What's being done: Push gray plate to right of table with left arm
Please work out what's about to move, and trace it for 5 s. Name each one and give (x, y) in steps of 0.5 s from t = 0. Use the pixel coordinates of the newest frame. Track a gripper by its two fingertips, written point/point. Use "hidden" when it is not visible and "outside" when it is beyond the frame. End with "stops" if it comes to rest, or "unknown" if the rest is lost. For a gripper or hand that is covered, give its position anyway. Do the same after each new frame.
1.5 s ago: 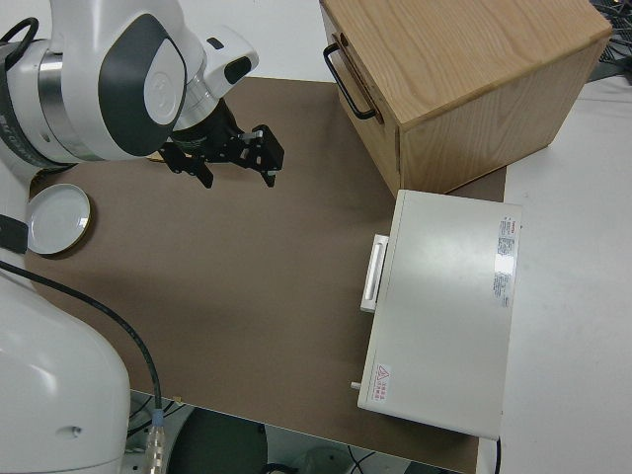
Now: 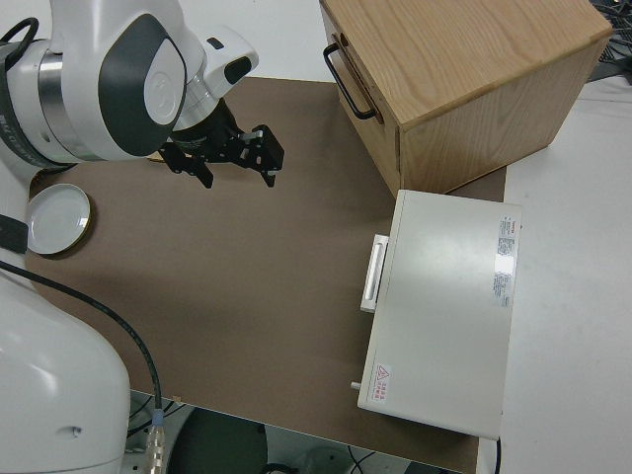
gray plate: (56, 218) (56, 218) (56, 218) (57, 218) (57, 218) (59, 218) (62, 217) (66, 218) (85, 224) (116, 232) (151, 241)
left gripper: outside outside outside outside (30, 221)/(36, 218) (30, 223)/(35, 220) (30, 224)/(34, 221) (34, 224)/(38, 221) (52, 229)/(56, 226) (82, 238)/(86, 235) (115, 249)/(119, 245)

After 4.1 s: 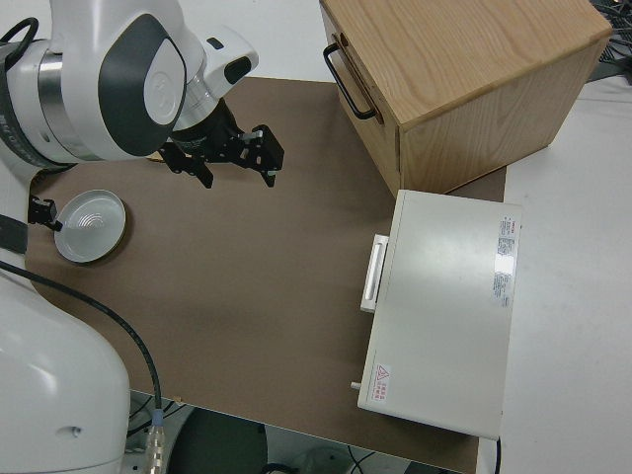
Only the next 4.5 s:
gray plate: (90, 226) (125, 234) (160, 243) (178, 249) (193, 253) (209, 257) (216, 258) (222, 259) stops
left gripper: (57, 230)/(61, 227) (91, 241)/(95, 237) (124, 251)/(128, 247) (140, 258)/(144, 254) (155, 262)/(159, 258) (171, 266)/(175, 262) (157, 268)/(176, 264) (141, 269)/(177, 265) outside outside

